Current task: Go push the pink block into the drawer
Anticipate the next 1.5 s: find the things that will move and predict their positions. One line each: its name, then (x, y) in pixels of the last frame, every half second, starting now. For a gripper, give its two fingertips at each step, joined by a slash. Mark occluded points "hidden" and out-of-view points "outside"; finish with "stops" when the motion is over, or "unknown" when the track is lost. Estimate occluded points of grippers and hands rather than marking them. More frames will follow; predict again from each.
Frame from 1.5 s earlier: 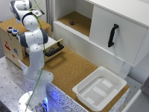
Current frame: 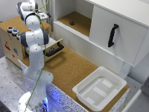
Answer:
gripper: (34, 26)/(34, 26) (31, 25)/(31, 25) (29, 26)/(29, 26) (33, 27)/(33, 27)

